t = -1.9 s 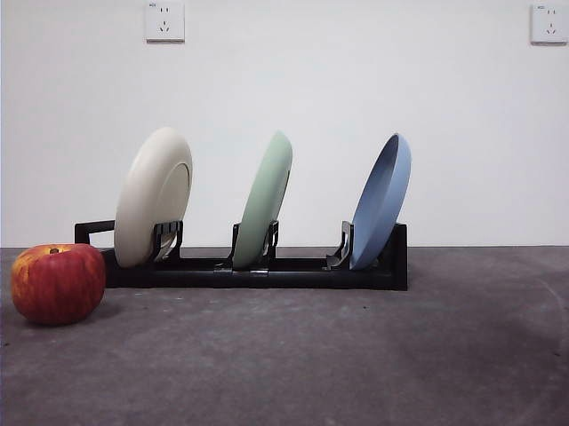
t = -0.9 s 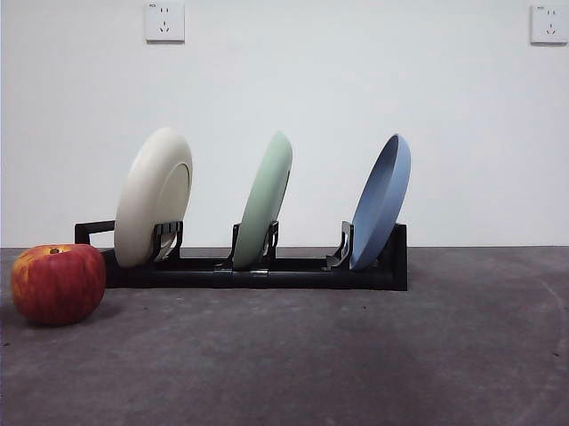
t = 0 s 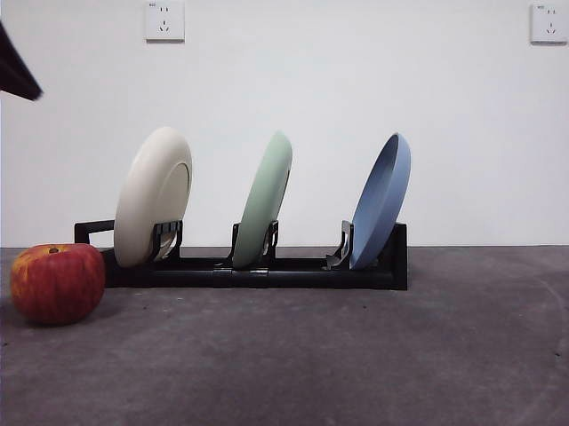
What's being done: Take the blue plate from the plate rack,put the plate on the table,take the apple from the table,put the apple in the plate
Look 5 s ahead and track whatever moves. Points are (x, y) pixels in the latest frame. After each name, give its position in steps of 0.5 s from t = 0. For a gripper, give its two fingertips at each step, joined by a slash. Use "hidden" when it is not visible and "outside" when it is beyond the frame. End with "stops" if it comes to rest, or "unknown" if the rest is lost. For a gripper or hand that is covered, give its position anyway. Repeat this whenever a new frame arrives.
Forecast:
blue plate: (380, 201) (380, 201) (380, 201) (380, 201) (380, 201) (380, 196) (390, 125) (362, 62) (285, 24) (219, 53) (211, 237)
left gripper: (36, 99)/(42, 93) (230, 61)/(233, 57) (367, 85)/(372, 80) (381, 136)/(412, 120) (391, 162)/(416, 152) (403, 151)/(412, 151) (413, 74)/(421, 74) outside outside outside (261, 234)/(262, 243)

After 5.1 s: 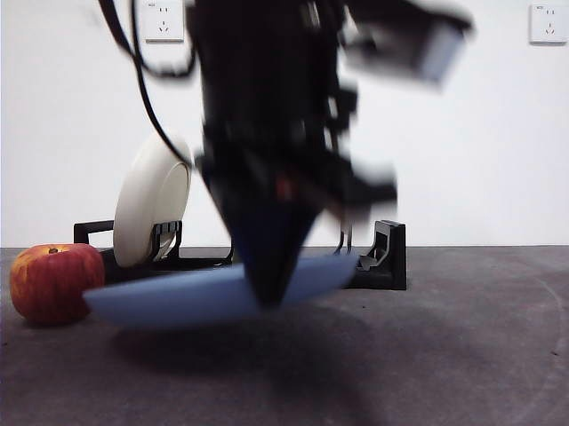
blue plate: (220, 290) (215, 328) (199, 334) stops
red apple: (58, 284) (58, 284) (58, 284) (58, 284) (58, 284) (58, 284) (58, 284) (58, 284) (65, 283) (81, 193) (144, 146)
left gripper: (270, 298)/(269, 308) (256, 368)/(252, 381) (283, 326)/(289, 337) (300, 79)/(312, 83) outside outside outside outside outside outside outside
right gripper: outside outside outside outside (286, 32)/(300, 47) (46, 101)/(90, 125) (0, 184)/(110, 225) (1, 247)/(106, 266) (13, 291)/(111, 285) (26, 209)/(129, 200) (89, 164)/(194, 155)

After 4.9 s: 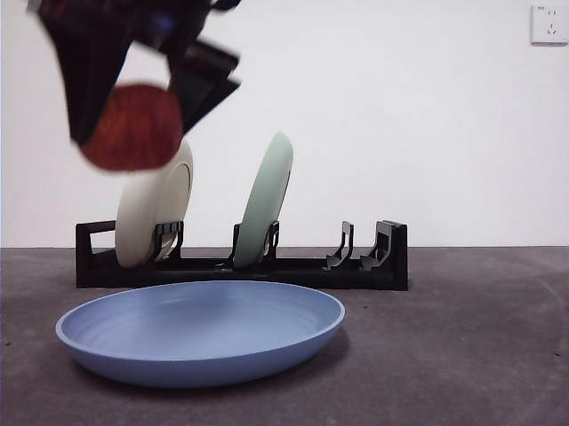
red apple: (131, 127) (196, 221) (216, 257) (217, 283) (217, 292) stops
right gripper: (77, 144)/(180, 136) (136, 240)/(248, 227) (161, 273)/(264, 268) (163, 303)/(264, 300) (178, 221)/(275, 231) (357, 26)/(422, 52) outside outside outside outside outside

